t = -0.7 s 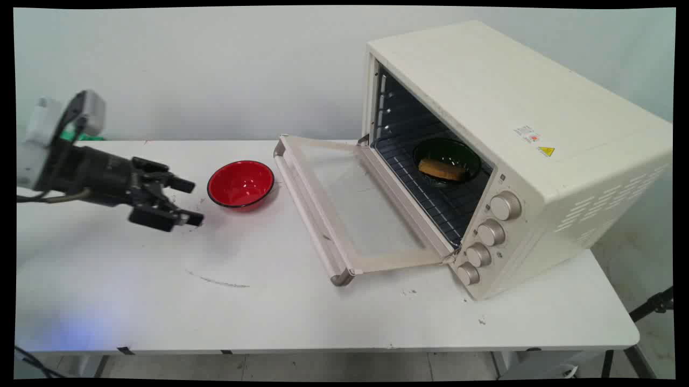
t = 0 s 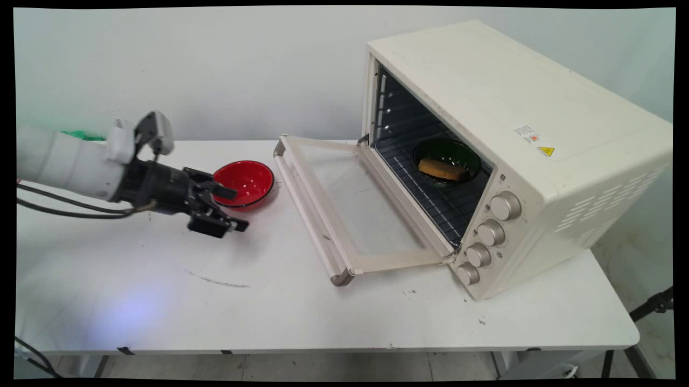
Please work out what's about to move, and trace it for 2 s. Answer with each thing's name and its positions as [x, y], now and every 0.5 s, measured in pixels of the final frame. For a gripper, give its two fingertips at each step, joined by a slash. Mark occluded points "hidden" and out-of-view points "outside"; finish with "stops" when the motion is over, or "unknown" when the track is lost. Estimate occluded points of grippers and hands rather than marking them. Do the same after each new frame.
oven door with glass window: [354, 204] [354, 204] [354, 204] [358, 197] [371, 181]
black robot gripper: [236, 195]/[248, 226] [273, 210]/[277, 220] [294, 209]/[295, 216] [317, 199]/[318, 204] [337, 170]/[338, 174]

